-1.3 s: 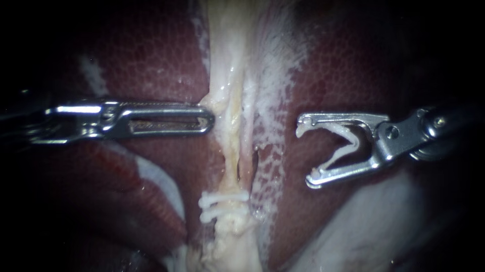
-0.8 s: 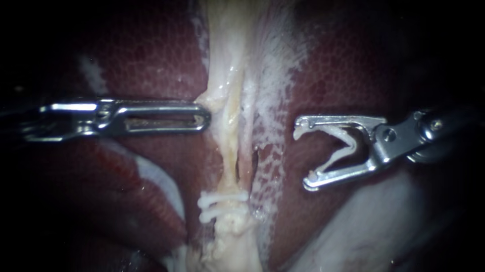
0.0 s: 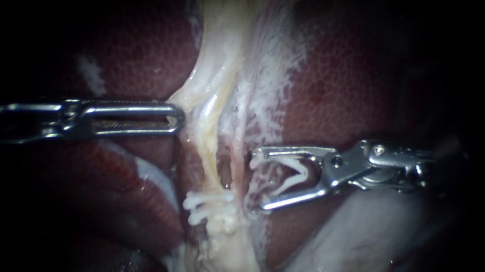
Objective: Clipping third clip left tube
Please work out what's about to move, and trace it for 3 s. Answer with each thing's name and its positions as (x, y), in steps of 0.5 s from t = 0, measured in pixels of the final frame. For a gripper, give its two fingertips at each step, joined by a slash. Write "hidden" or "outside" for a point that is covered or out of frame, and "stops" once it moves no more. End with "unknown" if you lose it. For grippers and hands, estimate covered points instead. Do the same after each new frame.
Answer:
white plastic surgical clip: (281, 175) (241, 178) (226, 177) (208, 174) (200, 173) (195, 175) (189, 179)
pale yellow cystic duct: (208, 142) (206, 142) (204, 142) (198, 140) stops
closed white surgical clip: (208, 199) (206, 199) (204, 199) (196, 195) (194, 194) (194, 194) (197, 197)
closed white surgical clip: (211, 212) (210, 212) (208, 212) (201, 209) (198, 208) (197, 209) (201, 211)
right gripper: (252, 153)/(261, 206) (214, 156)/(217, 206) (202, 154)/(204, 206) (184, 153)/(186, 204) (175, 154)/(179, 201) (168, 159)/(174, 202) (161, 166)/(167, 203)

